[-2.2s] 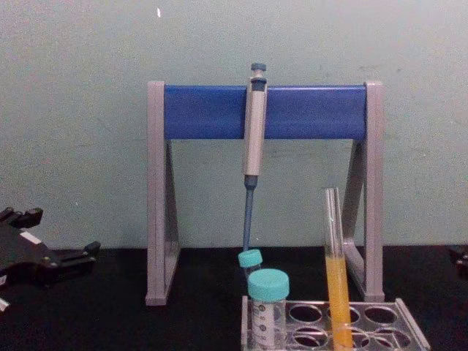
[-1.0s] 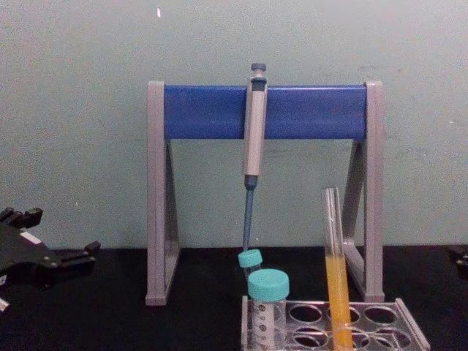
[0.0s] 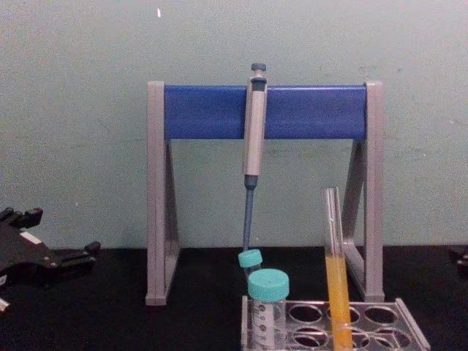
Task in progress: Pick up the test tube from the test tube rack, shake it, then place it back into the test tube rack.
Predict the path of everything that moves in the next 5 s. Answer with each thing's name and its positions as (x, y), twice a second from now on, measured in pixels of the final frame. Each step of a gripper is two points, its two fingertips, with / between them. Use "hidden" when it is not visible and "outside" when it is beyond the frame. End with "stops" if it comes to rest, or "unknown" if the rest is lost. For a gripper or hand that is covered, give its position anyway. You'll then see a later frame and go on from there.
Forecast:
right black gripper: (451, 255)/(467, 230) (451, 255)/(467, 230) (442, 252)/(467, 228) (396, 262)/(438, 237) (350, 272)/(397, 247) (318, 273)/(362, 251) (306, 273)/(350, 251) (305, 274)/(346, 253) (312, 271)/(341, 256) (321, 267)/(333, 260) (322, 261)/(334, 255)

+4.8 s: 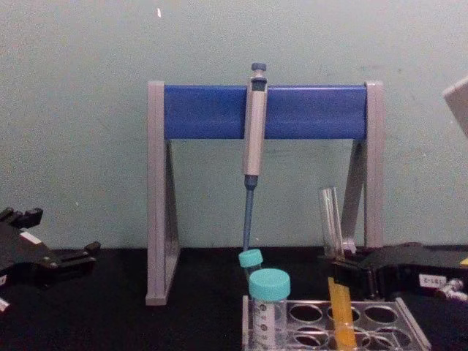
glass test tube with orange liquid: (338, 276) (338, 265) (350, 244) (358, 162) (353, 133) (351, 154) (352, 170) (363, 163) (380, 161) (384, 180) (344, 185)
right black gripper: (322, 266)/(333, 260) (322, 253)/(334, 247) (333, 232)/(347, 226) (341, 151)/(355, 146) (339, 124)/(352, 118) (337, 143)/(351, 137) (337, 157)/(352, 151) (349, 150)/(363, 145) (365, 149)/(380, 144) (368, 166)/(384, 160) (328, 171)/(344, 165)

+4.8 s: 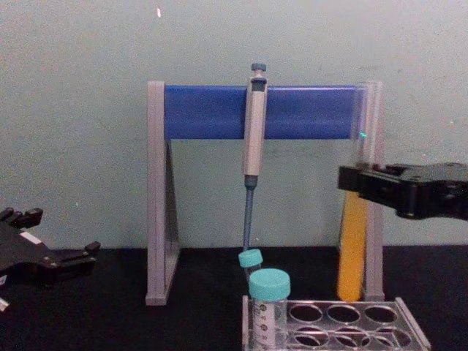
glass test tube with orange liquid: (359, 192) (322, 174) (346, 186) (370, 198) (364, 193) (337, 176) (341, 173) (353, 174) (365, 175) (371, 192) (358, 208)
right black gripper: (342, 178)/(358, 172) (307, 162)/(322, 156) (330, 173)/(346, 166) (353, 184)/(369, 177) (347, 179)/(363, 173) (322, 164)/(337, 158) (327, 161)/(341, 155) (338, 162)/(353, 156) (350, 162)/(364, 156) (356, 178)/(370, 172) (343, 194)/(357, 188)

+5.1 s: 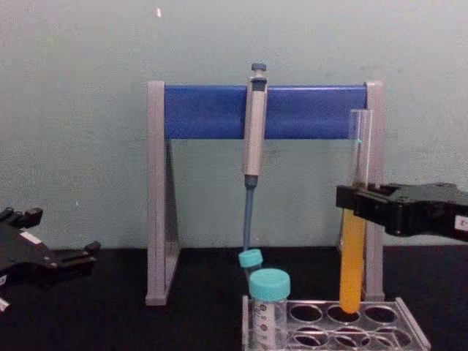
glass test tube with orange liquid: (355, 211) (352, 224) (347, 250) (346, 270) (346, 279) (344, 278) (337, 276) stops
right black gripper: (340, 197)/(354, 191) (337, 210)/(351, 203) (333, 238)/(347, 231) (331, 262)/(345, 255) (331, 272)/(345, 264) (329, 275)/(346, 265) (319, 281)/(355, 261) (322, 282)/(370, 256) (365, 274)/(415, 249) (414, 269)/(454, 245) (431, 288)/(467, 264)

